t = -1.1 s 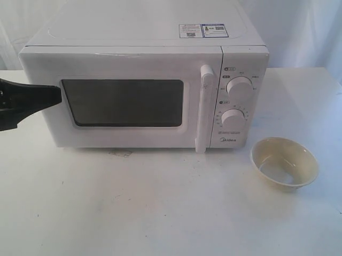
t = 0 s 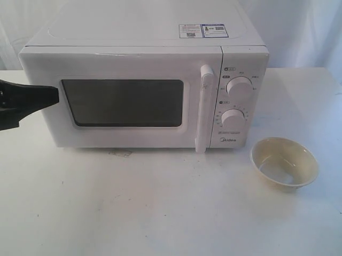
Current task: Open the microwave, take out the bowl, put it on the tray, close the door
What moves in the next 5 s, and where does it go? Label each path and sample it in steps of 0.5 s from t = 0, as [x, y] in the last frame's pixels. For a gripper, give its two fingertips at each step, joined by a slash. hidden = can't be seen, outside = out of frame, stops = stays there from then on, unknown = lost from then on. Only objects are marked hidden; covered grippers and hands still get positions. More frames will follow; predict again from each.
robot's left gripper: [18, 120]/[20, 121] outside outside stops

